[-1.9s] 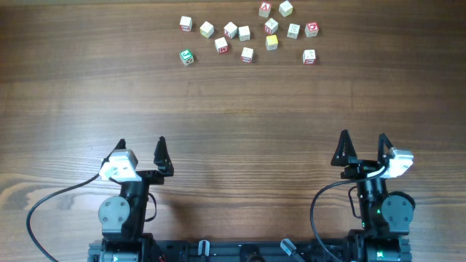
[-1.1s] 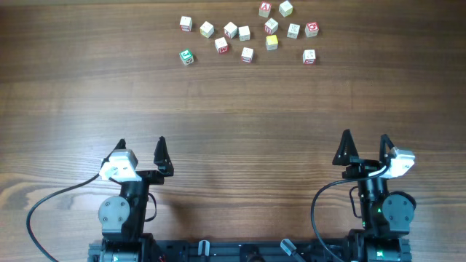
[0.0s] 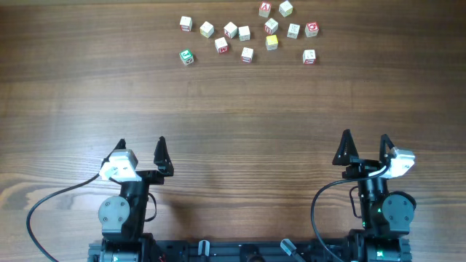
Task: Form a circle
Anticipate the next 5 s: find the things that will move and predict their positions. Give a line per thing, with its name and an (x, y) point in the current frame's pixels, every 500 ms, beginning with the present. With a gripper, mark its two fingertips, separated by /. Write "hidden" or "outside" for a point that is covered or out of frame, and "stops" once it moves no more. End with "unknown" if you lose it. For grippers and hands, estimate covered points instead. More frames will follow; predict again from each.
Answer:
robot's left gripper: (124, 140)/(161, 137) (128, 139)/(165, 138) (118, 122)/(158, 122) (122, 53)/(164, 49) (180, 16)/(218, 22) (206, 35)/(237, 33) (211, 47)/(235, 44) (220, 43)/(226, 42) (238, 52)/(245, 53) (256, 86)/(263, 87) (269, 98)/(276, 100)

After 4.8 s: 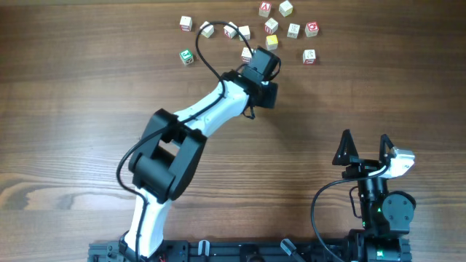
robot's left gripper: (262, 94)/(269, 96) (273, 93)/(280, 95) (285, 94)/(291, 96) (288, 97)/(309, 105) (272, 62)/(305, 71) (214, 10)/(248, 9) (229, 48)/(258, 49) (240, 56)/(255, 58) (245, 59)/(252, 60) (268, 60)/(275, 62) (266, 103)/(273, 105)

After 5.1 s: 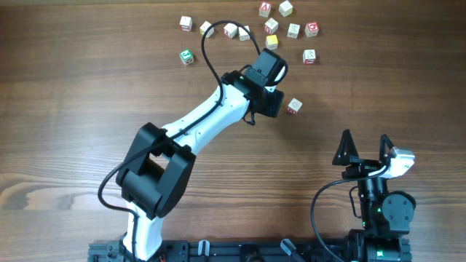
robot's left gripper: (267, 102)/(274, 104) (272, 111)/(278, 114) (275, 110)/(283, 114) (270, 108)/(285, 116) (259, 98)/(288, 112) (208, 40)/(248, 48) (200, 42)/(240, 44) (194, 41)/(235, 42) (188, 46)/(229, 46) (186, 53)/(227, 53) (185, 58)/(226, 58)
robot's right gripper: (347, 130)/(382, 135) (347, 130)/(382, 135) (347, 130)/(382, 135) (347, 130)/(382, 135) (347, 130)/(382, 135) (364, 127)/(400, 138) (373, 119)/(405, 129) (351, 43)/(389, 51) (298, 10)/(331, 10) (274, 24)/(299, 30) (282, 29)/(298, 34)

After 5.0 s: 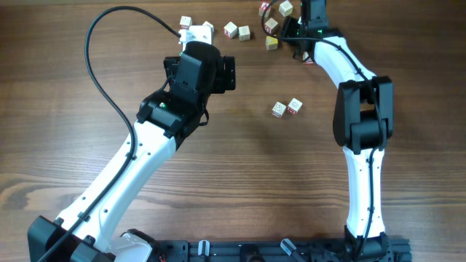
white block with grey markings: hidden hidden (345, 86) hidden hidden hidden hidden (289, 124) (288, 125) (285, 125) (283, 126)
robot's left gripper: (185, 58)/(226, 58) (185, 60)/(225, 61) (176, 51)/(217, 48) (168, 55)/(208, 47) (170, 55)/(211, 48) (170, 55)/(211, 49) (194, 58)/(206, 56) (238, 77)/(238, 77) (245, 84)/(245, 84) stops
robot's right gripper: (282, 29)/(298, 34) (291, 34)/(298, 36) (340, 76)/(350, 77) (293, 122)/(301, 122) (287, 125)/(294, 124) (282, 125)/(297, 122) (290, 110)/(313, 110) (304, 118)/(309, 119) (296, 121)/(298, 122) (294, 126)/(306, 129) (293, 118)/(312, 121)

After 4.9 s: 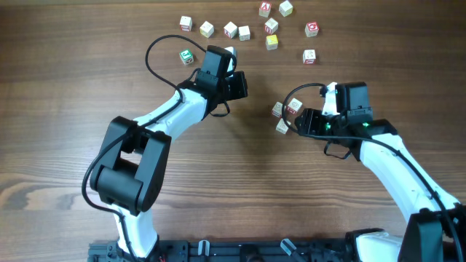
robot's left gripper: (244, 85)/(246, 85) (243, 85)/(246, 85) (243, 85)/(246, 85) (243, 86)/(246, 85) (243, 86)/(246, 85) (243, 86)/(246, 85) (241, 85)/(244, 84) (230, 83)/(232, 83) stops
robot's right gripper: (295, 121)/(314, 124) (302, 88)/(303, 88) (301, 88)/(301, 88) (296, 96)/(296, 96) (296, 103)/(297, 103) (303, 102)/(303, 102) (294, 77)/(295, 77) (282, 90)/(282, 90) (282, 99)/(283, 99) stops

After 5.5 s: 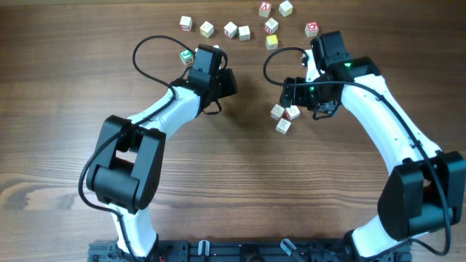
robot's left gripper: (228, 83)/(232, 82) (213, 82)/(216, 81) (213, 82)/(217, 81) (212, 83)/(217, 81) (212, 83)/(217, 81) (212, 83)/(217, 81) (212, 83)/(217, 81) (212, 83)/(217, 81) (212, 83)/(217, 81) (211, 83)/(216, 81) (198, 83)/(202, 81)
robot's right gripper: (281, 100)/(311, 105) (274, 124)/(299, 129) (278, 128)/(287, 130) (280, 128)/(289, 129) (281, 127)/(291, 126) (281, 126)/(290, 126) (280, 127)/(292, 126) (281, 127)/(290, 126) (274, 129)/(296, 126) (270, 105)/(287, 103) (270, 108)/(273, 108)

